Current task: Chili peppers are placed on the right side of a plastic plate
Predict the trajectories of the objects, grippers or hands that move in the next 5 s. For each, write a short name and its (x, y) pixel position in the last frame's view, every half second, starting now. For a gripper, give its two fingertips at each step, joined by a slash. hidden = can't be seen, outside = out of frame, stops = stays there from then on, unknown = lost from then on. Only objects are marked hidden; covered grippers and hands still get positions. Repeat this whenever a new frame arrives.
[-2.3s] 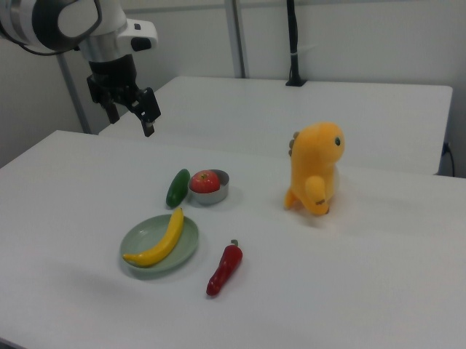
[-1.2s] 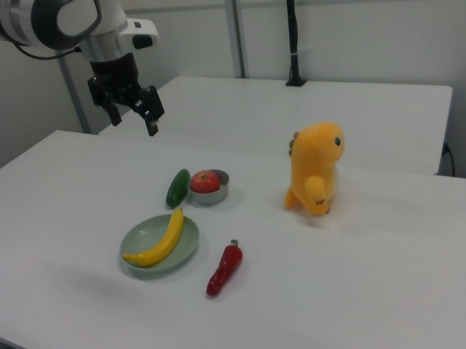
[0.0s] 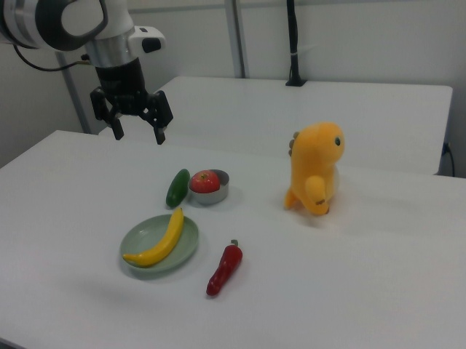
red chili pepper: (225, 268) (225, 268) (225, 268) (225, 268) (225, 268) (225, 268) (226, 269) (228, 269) (231, 270) (237, 267) (246, 260)
gripper: (161, 142)/(123, 139) (186, 164)/(148, 160) (206, 184)/(169, 179) (213, 209)/(176, 204) (226, 233)/(190, 228) (242, 253)/(207, 248) (251, 266)/(217, 261) (246, 275)/(222, 271) (244, 276)/(225, 273) (244, 276)/(230, 274) (260, 269)/(247, 266)

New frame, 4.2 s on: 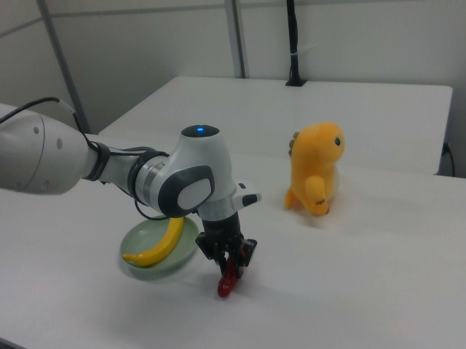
red chili pepper: (232, 270) (242, 264) (248, 254) (232, 226) (221, 231) (212, 248) (206, 255) stops
gripper: (241, 276)/(228, 274) (250, 276)/(237, 273) (259, 260)/(246, 257) (244, 230)/(230, 227) (216, 227)/(202, 223) (213, 250)/(200, 246) (215, 266)/(203, 263) (209, 263)/(197, 259) (214, 263)/(190, 255) (217, 250)/(185, 238) (205, 194)/(174, 182)

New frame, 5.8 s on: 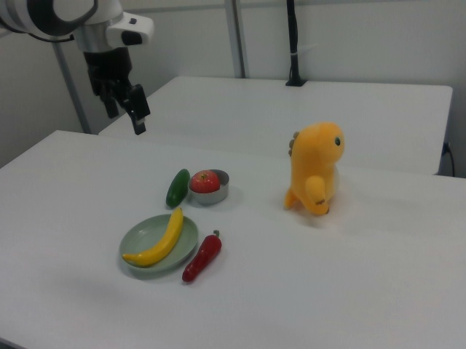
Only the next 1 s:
gripper: (141, 133)/(117, 118) (133, 138)/(105, 127) (144, 136)/(112, 128)

